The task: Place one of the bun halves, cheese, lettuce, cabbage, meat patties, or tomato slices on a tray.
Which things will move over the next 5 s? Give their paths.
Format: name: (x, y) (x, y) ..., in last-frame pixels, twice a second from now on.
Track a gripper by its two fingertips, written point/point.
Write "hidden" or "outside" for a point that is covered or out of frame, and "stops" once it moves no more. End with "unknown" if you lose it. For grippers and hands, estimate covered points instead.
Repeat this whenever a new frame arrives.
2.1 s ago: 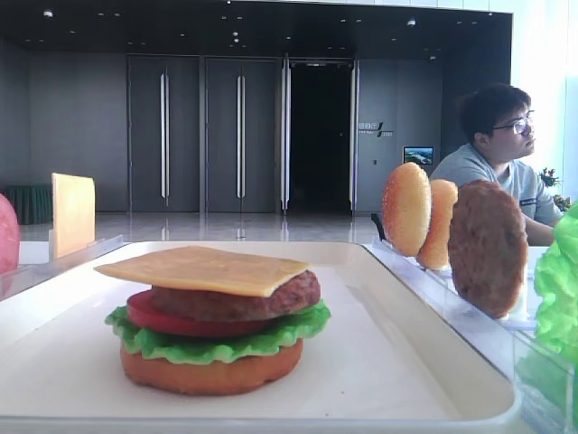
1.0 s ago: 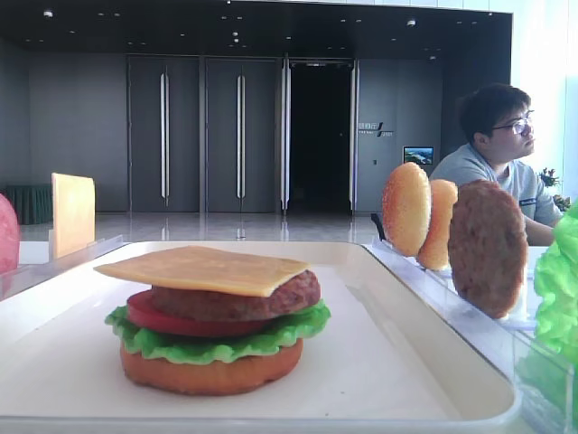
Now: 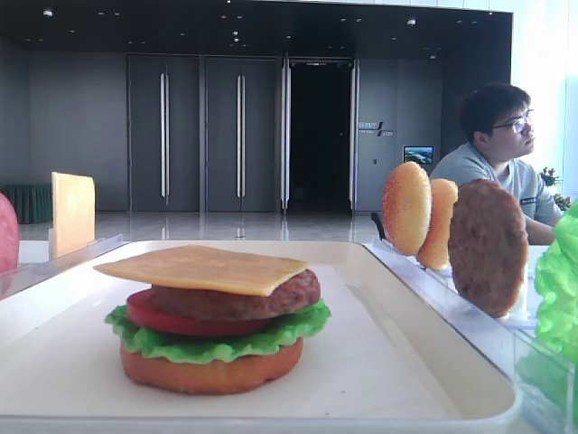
sesame top bun half: (406, 209) (406, 209) (406, 209) (406, 209) (406, 209) (406, 209) (407, 209) (408, 201) (411, 184) (439, 58) (503, 5)
black two-finger gripper: outside outside (374, 46)/(436, 53) (374, 93)/(439, 100) (374, 135)/(435, 142) (368, 170)/(428, 177) (368, 188)/(424, 194) (376, 183)/(423, 187) (390, 165)/(424, 168) (416, 34)/(452, 39) outside

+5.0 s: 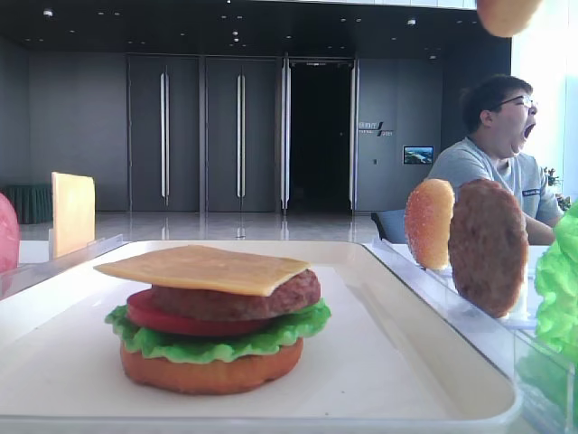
sesame top bun half: (508, 2) hidden hidden (68, 6) (110, 76) (195, 157) (217, 192) (226, 208) (236, 226) (247, 248) (247, 248)
black two-finger gripper: outside outside outside outside (182, 45)/(242, 105) (200, 85)/(258, 134) (220, 130)/(279, 172) (229, 150)/(293, 196) (245, 161)/(311, 212) (344, 121)/(413, 167) (479, 90)/(555, 116)

